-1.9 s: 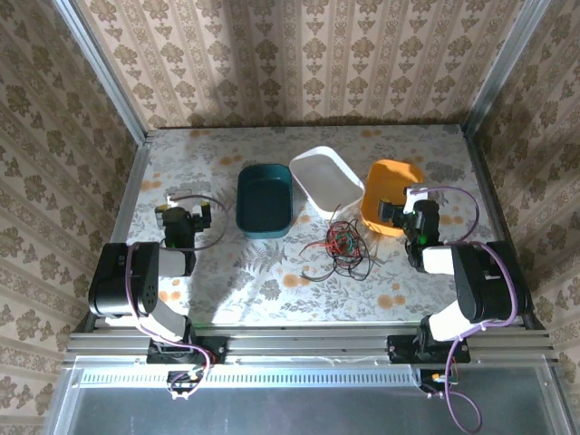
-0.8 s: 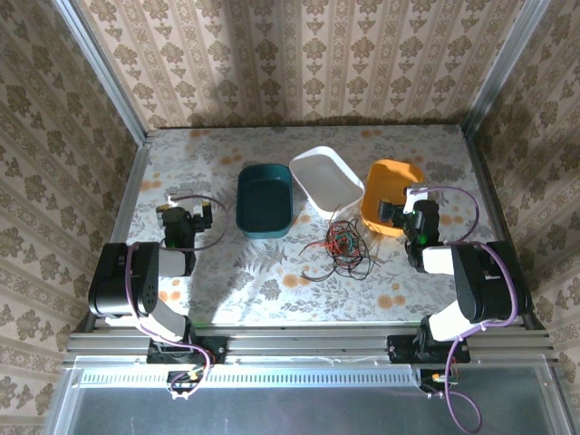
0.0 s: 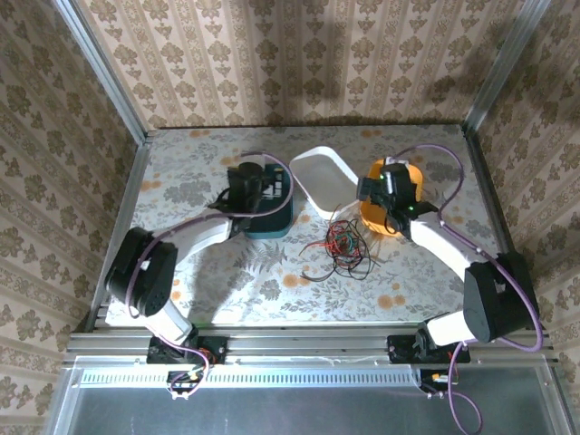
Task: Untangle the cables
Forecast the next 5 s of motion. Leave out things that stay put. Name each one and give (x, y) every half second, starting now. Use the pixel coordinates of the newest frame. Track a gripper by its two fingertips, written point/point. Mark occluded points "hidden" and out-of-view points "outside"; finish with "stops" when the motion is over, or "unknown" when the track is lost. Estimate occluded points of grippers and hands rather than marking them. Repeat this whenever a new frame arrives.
dark teal bin: (265, 200) (265, 200) (266, 199) (275, 177) stops
orange bin: (391, 198) (391, 198) (391, 198) (391, 198) (391, 198) (391, 198) (393, 188) (395, 179) stops
black cable: (351, 252) (351, 252) (351, 252) (351, 252) (351, 252) (351, 252) (351, 252) (351, 252) (351, 252) (355, 244) (376, 202)
robot's left gripper: (242, 168)/(274, 170) (272, 179)/(301, 178) (287, 168)/(305, 169) (284, 143)/(305, 146) (287, 138)/(316, 148) (322, 202)/(340, 225) (329, 205)/(346, 228) (329, 205)/(346, 227) (329, 205)/(345, 226) (328, 210)/(344, 229) (334, 221)/(339, 227)
robot's right gripper: (368, 183)/(400, 187) (356, 187)/(386, 193) (360, 201)/(390, 208) (355, 206)/(385, 212) (360, 205)/(390, 213) (385, 227)/(415, 240) (389, 235)/(417, 250) (386, 213)/(410, 223) (364, 239)/(379, 242) (362, 246)/(363, 246) (374, 209)/(374, 209)

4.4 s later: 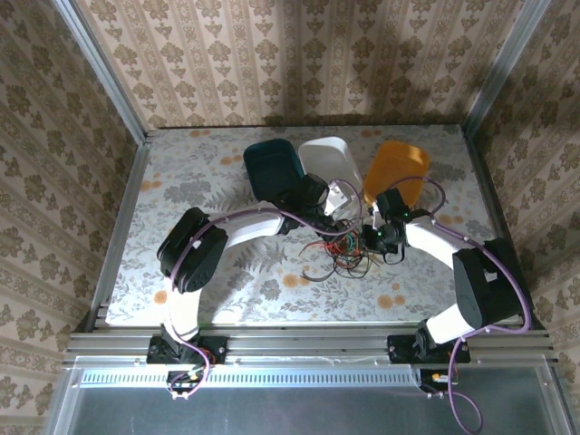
black cable: (351, 252) (372, 211) (393, 169) (409, 141) (399, 165) (389, 188) stops
black cable: (347, 240) (348, 240) (349, 239) (350, 238) (349, 238) (349, 237) (349, 237) (349, 237) (349, 237) (349, 236) (354, 224)
robot's left gripper: (328, 208)/(344, 228) (335, 220)/(340, 226) (331, 224)/(335, 229) (326, 224)/(330, 229) (320, 207)/(325, 212) (321, 207)/(326, 212) (320, 208)/(328, 215) (325, 215)/(333, 225) (323, 219)/(332, 228) (324, 219)/(332, 229) (331, 221)/(338, 230)
robot's right gripper: (361, 246)/(365, 247) (370, 219)/(371, 219) (399, 174)/(399, 174) (435, 125)/(435, 125) (419, 155)/(420, 156) (394, 182)/(394, 183) (399, 170)/(412, 178) (345, 208)/(358, 209) (339, 216)/(354, 215) (344, 214)/(344, 214) (347, 195)/(347, 195)

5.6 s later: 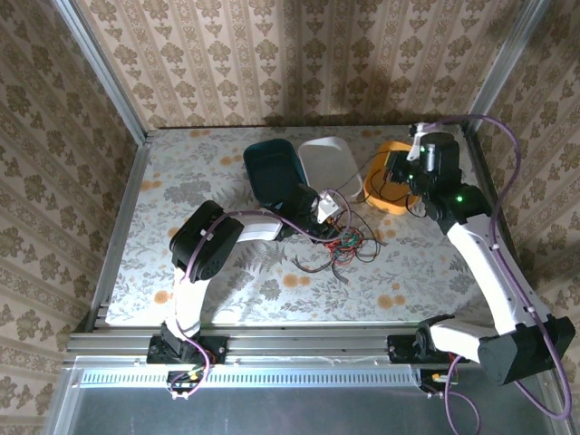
black cable: (377, 175) (399, 164) (414, 157) (415, 157) (405, 165) (398, 179) stops
robot's right gripper: (392, 156)/(393, 156) (436, 111)/(437, 111) (437, 113)/(437, 113) (447, 97)/(447, 97) (448, 94)/(448, 94) (424, 146)/(424, 146) (400, 177)/(400, 177) (401, 168)/(412, 174) (373, 210)/(386, 214) (366, 245)/(378, 247) (370, 250)/(382, 251)

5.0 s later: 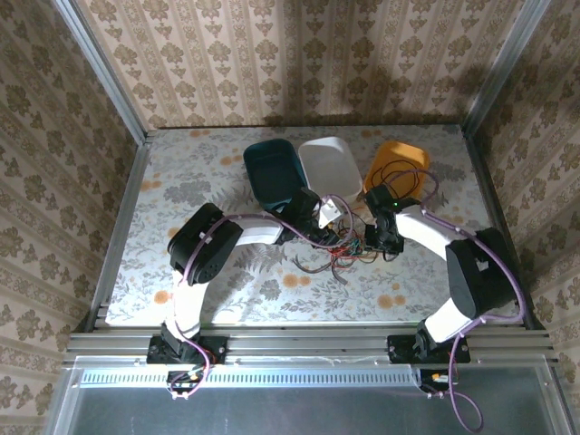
black cable: (362, 239) (363, 239) (373, 221) (394, 175) (419, 123) (424, 79) (414, 80) (405, 109) (398, 160) (396, 177) (397, 177)
robot's right gripper: (371, 248)/(384, 250) (371, 256)/(381, 258) (387, 241)/(388, 241) (426, 158)/(426, 158) (460, 108)/(460, 108) (459, 61)/(460, 61) (459, 40)/(460, 40) (437, 116)/(438, 116) (428, 175)/(428, 175) (418, 194)/(418, 194) (400, 175)/(413, 187)

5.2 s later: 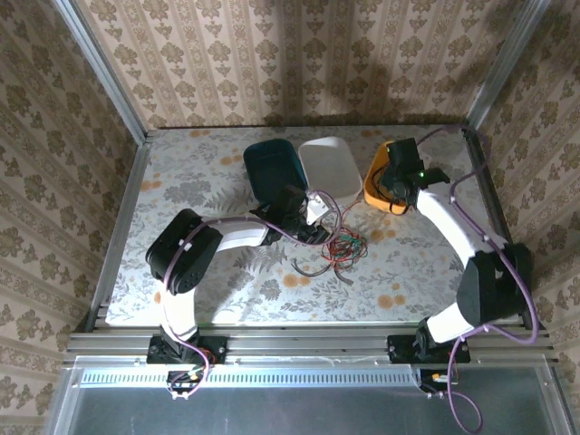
black cable: (326, 258) (328, 260) (329, 262) (330, 261) (330, 261) (330, 261) (332, 255) (343, 187) (387, 174) (393, 180) (393, 183)
red cable: (343, 243) (341, 243) (341, 242) (349, 232) stops
green cable: (350, 245) (348, 244) (348, 242) (359, 231) stops
robot's left gripper: (317, 220)/(327, 232) (317, 219)/(327, 232) (311, 224)/(320, 238) (311, 226)/(320, 241) (289, 215)/(303, 226) (259, 195)/(277, 201) (257, 196)/(276, 201) (261, 196)/(280, 201) (268, 196)/(287, 202) stops
robot's right gripper: (389, 179)/(404, 188) (339, 247)/(361, 244) (349, 248)/(350, 247) (358, 233)/(371, 234) (329, 240)/(348, 234) (317, 255)/(328, 247) (321, 249)/(322, 249) (334, 178)/(335, 178) (396, 136)/(396, 136) (406, 160)/(407, 160) (393, 174)/(394, 174)

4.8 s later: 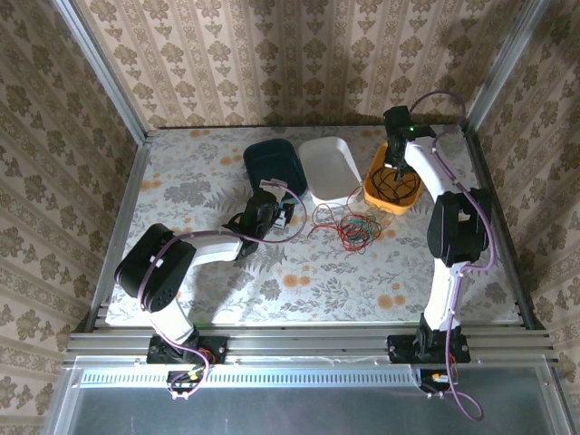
robot's left gripper: (269, 196)/(288, 202) (274, 196)/(293, 203) (282, 199)/(300, 207) (304, 203)/(319, 214) (328, 207)/(340, 220) (341, 210)/(352, 224) (345, 212)/(355, 226) (346, 214)/(356, 228) (346, 214)/(356, 227) (345, 218)/(355, 231) (346, 220)/(353, 229)
robot's right gripper: (405, 165)/(406, 165) (386, 176)/(387, 176) (381, 174)/(395, 178) (356, 192)/(389, 194) (363, 233)/(371, 233) (365, 226)/(371, 226) (369, 220)/(376, 221) (371, 220)/(378, 220) (373, 216)/(382, 217) (367, 217)/(375, 218) (364, 219)/(373, 221)

